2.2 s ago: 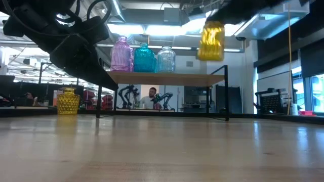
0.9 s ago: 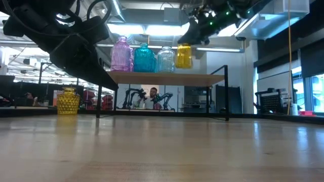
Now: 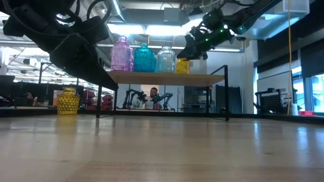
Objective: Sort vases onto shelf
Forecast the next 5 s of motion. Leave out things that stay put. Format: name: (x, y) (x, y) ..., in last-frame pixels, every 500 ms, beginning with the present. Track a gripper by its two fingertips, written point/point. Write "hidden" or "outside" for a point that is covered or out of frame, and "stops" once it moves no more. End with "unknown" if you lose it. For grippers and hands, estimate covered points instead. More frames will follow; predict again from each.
robot's left gripper: (118, 89)/(118, 88) (118, 89)/(118, 89) (118, 89)/(118, 88) (115, 89)/(114, 89) (94, 58)/(94, 56) (71, 53)/(73, 53) (66, 61)/(69, 63) (73, 68)/(77, 69) (68, 83)/(72, 85) (68, 87)/(72, 89) (68, 92)/(72, 94)
robot's right gripper: (180, 56)/(183, 58) (179, 56)/(183, 59) (182, 41)/(187, 45) (190, 26)/(187, 33) (215, 39)/(204, 45) (245, 69)/(224, 73) (236, 74)/(220, 75) stops

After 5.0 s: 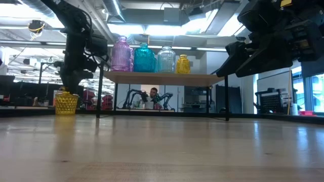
yellow diamond-pattern vase: (66, 101) (66, 102) (62, 97) (56, 89) (65, 82) (96, 75) (131, 88) (144, 99) (147, 101) stops
robot's left gripper: (68, 92)/(72, 94) (68, 92)/(69, 94) (64, 89)/(65, 90) (55, 75)/(56, 76) (62, 70)/(62, 70) (91, 61)/(90, 61) (134, 68)/(133, 68) (146, 84)/(146, 85) (157, 71)/(157, 71) (134, 57)/(132, 53) (133, 77)/(133, 74)
robot's right gripper: (236, 76)/(220, 76) (234, 76)/(219, 76) (234, 76)/(219, 76) (234, 76)/(219, 76) (234, 76)/(219, 76) (232, 76)/(217, 75) (231, 78)/(217, 78) (231, 78)/(217, 78) (231, 78)/(217, 78) (230, 76)/(216, 76) (198, 63)/(191, 65)

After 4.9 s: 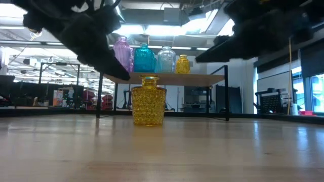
yellow diamond-pattern vase: (149, 101) (151, 101) (153, 101) (156, 98) (167, 84) (183, 61) (200, 39) (192, 52) (185, 63) stops
robot's left gripper: (130, 78)/(129, 75) (133, 94)/(133, 93) (136, 97)/(136, 96) stops
robot's right gripper: (208, 57)/(198, 61) (154, 64)/(154, 66) (143, 81)/(146, 85) (143, 81)/(145, 83) (160, 57)/(160, 61) (194, 11)/(194, 16) (196, 23)/(198, 26) (186, 42)/(190, 43) (180, 51)/(184, 52) (179, 50)/(185, 51) (186, 36)/(191, 38)

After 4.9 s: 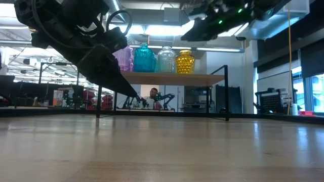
robot's left gripper: (136, 96)/(137, 96) (136, 96)/(137, 96) (136, 96)/(137, 96) (136, 96)/(137, 96) (138, 90)/(137, 89) (41, 32)/(29, 14) outside outside outside outside outside
robot's right gripper: (183, 38)/(189, 39) (191, 58)/(192, 57) (188, 66)/(190, 63) (187, 64)/(190, 61) (199, 43)/(194, 45) (219, 66)/(208, 65) (230, 62)/(214, 63) (256, 58)/(231, 60) (246, 65)/(227, 62) (248, 68)/(229, 65) (248, 68)/(229, 65)

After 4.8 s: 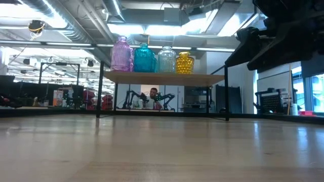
tall yellow ribbed vase: hidden hidden (150, 73) (152, 86) (145, 98) (143, 100) (143, 100) (143, 100) (144, 100) (144, 99) (149, 92)
robot's left gripper: outside outside (118, 49)/(118, 48) (145, 71)/(146, 70) (148, 73)/(150, 72) (148, 51)/(148, 48) (106, 89)/(105, 89) (123, 101)/(124, 101) (126, 98)/(128, 98) stops
robot's right gripper: (248, 68)/(229, 65) (248, 69)/(229, 66) (247, 71)/(229, 67) (231, 80)/(220, 75) (233, 83)/(221, 80) (229, 78)/(217, 76) (190, 54)/(184, 58) (145, 64)/(149, 68) (141, 72)/(145, 78) (143, 77)/(144, 79) (148, 69)/(149, 71)

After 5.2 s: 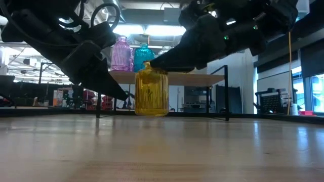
tall yellow ribbed vase: (151, 88) (154, 94) (156, 98) (165, 85) (182, 47) (189, 41) (188, 53) (187, 57) (188, 58) stops
robot's right gripper: (152, 66)/(152, 68) (157, 76)/(157, 78) (149, 79)/(151, 83) (150, 78)/(151, 79) (175, 29)/(175, 31) (187, 25)/(190, 26) (185, 39)/(187, 40) (183, 41)/(186, 42) (184, 43)/(187, 43) (182, 46)/(185, 46) (182, 47)/(185, 47)

